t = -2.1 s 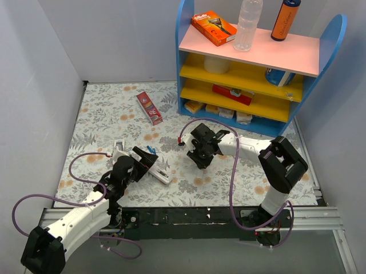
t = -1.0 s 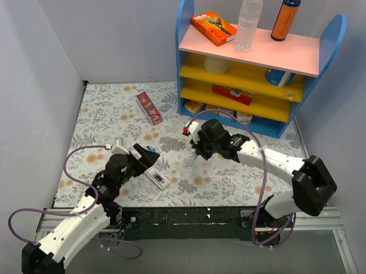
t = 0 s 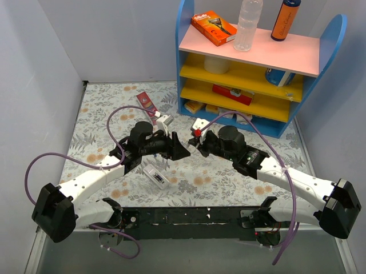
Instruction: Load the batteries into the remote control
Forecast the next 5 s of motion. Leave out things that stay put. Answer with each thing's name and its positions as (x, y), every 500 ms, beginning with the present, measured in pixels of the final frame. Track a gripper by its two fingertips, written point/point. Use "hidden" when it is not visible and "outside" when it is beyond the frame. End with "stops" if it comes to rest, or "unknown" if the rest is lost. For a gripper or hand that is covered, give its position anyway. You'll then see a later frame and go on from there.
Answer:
white remote control: (157, 177) (157, 177) (157, 177) (157, 177) (157, 177) (157, 177) (157, 177) (157, 176) (158, 173) (160, 170) (160, 168)
thin clear-handled screwdriver: (189, 146) (185, 148) (181, 149) (178, 150) (178, 151) (177, 151) (177, 152) (186, 145) hidden hidden (189, 156)
robot's left gripper: (184, 151)/(190, 153) (185, 153)/(185, 154) (177, 151)/(178, 152) (178, 153)/(179, 154) (179, 153)/(180, 155) (179, 153)/(179, 154) (171, 143)/(184, 161) (159, 176)/(178, 177) (154, 189)/(174, 186) (162, 175)/(181, 174) (145, 163)/(163, 156)
robot's right gripper: (188, 141)/(188, 141) (188, 146)/(190, 142) (190, 144)/(200, 134) (181, 150)/(187, 144) (179, 151)/(183, 147) (178, 150)/(180, 148) (179, 149)/(180, 148) (191, 143)/(193, 141) (195, 143)/(198, 141) (197, 145)/(199, 143) (188, 155)/(189, 151)

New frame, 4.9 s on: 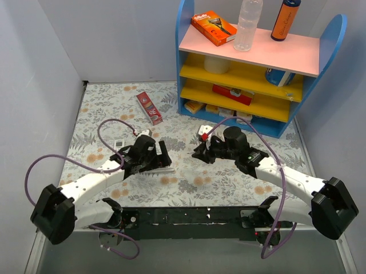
thin clear-handled screwdriver: (191, 156) (177, 157) (171, 163) (168, 166) hidden hidden hidden hidden hidden hidden (171, 159)
robot's left gripper: (151, 166)/(170, 160) (137, 166)/(152, 154) (145, 162)/(157, 153) (152, 159)/(165, 150) (147, 163)/(160, 154) (149, 164)/(159, 157) (150, 164)/(159, 158) (150, 164)/(159, 158) (150, 164)/(159, 158) (150, 165)/(160, 158) (145, 162)/(159, 153)
robot's right gripper: (192, 155)/(193, 151) (178, 157)/(178, 153) (172, 163)/(171, 159) (170, 164)/(169, 160) (169, 167)/(168, 163) (168, 167)/(167, 163) (167, 167)/(166, 163) (166, 166)/(165, 162) (169, 168)/(168, 164) (170, 171)/(168, 162) (166, 153)/(168, 139)

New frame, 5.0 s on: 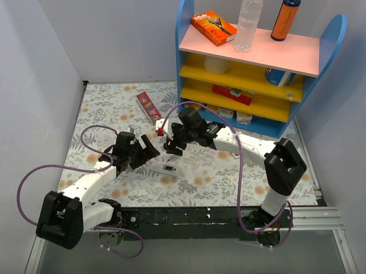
thin clear-handled screwdriver: (171, 159) (171, 159) (169, 158) (169, 158) (173, 159) (177, 159) (177, 160) (177, 160) (178, 161) (178, 160) (178, 158)
robot's left gripper: (145, 161)/(159, 153) (129, 144)/(148, 138) (121, 144)/(141, 138) (121, 144)/(141, 138) (121, 144)/(141, 138) (121, 144)/(141, 138) (121, 144)/(141, 138) (121, 144)/(141, 138) (126, 146)/(146, 140) (130, 148)/(148, 140) (127, 147)/(145, 139)
robot's right gripper: (167, 153)/(168, 139) (178, 158)/(178, 147) (175, 159)/(174, 149) (173, 158)/(172, 153) (181, 161)/(181, 158) (183, 154)/(183, 152) (183, 161)/(184, 155) (184, 160)/(184, 158) (185, 160)/(185, 160) (181, 157)/(182, 151) (179, 157)/(182, 154)

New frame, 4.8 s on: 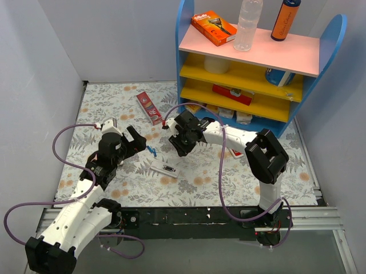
thin clear-handled screwdriver: (178, 158) hidden hidden hidden (181, 156) (184, 148) (185, 144) (186, 144) (183, 145) (180, 146) (179, 146)
robot's left gripper: (127, 146)/(145, 138) (127, 147)/(145, 139) (127, 146)/(145, 138) (127, 146)/(145, 138) (136, 147)/(153, 141) (163, 152)/(174, 149) (177, 152)/(183, 150) (182, 149)/(184, 148) (179, 144)/(180, 144) (178, 145)/(179, 146) (178, 146)/(178, 148)
robot's right gripper: (179, 156)/(182, 152) (180, 160)/(182, 158) (181, 159)/(182, 157) (179, 157)/(179, 156) (185, 154)/(185, 154) (190, 142)/(190, 142) (189, 140)/(189, 140) (189, 141)/(189, 141) (186, 147)/(198, 136) (193, 141)/(204, 128) (186, 151)/(191, 143)

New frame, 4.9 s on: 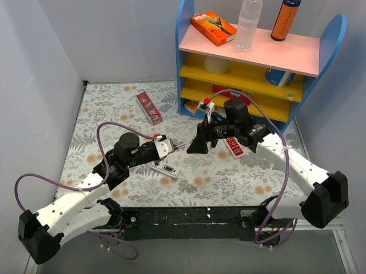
thin clear-handled screwdriver: (179, 146) (179, 147) (180, 147) (183, 146) (186, 144) (184, 155) (174, 165) hidden hidden hidden hidden
robot's left gripper: (178, 146)/(178, 148) (180, 146)/(180, 148) (181, 146)/(181, 148) (181, 146)/(181, 148) (173, 133)/(183, 156) (156, 144)/(175, 148) (142, 156)/(159, 148) (143, 160)/(159, 153) (145, 163)/(159, 157) (147, 164)/(160, 159) (148, 165)/(160, 160)
robot's right gripper: (187, 150)/(192, 142) (184, 151)/(186, 145) (184, 148)/(185, 144) (184, 146)/(184, 144) (186, 144)/(187, 141) (189, 155)/(190, 151) (176, 168)/(176, 163) (170, 165)/(171, 160) (167, 166)/(168, 161) (169, 167)/(170, 163) (168, 169)/(169, 164)

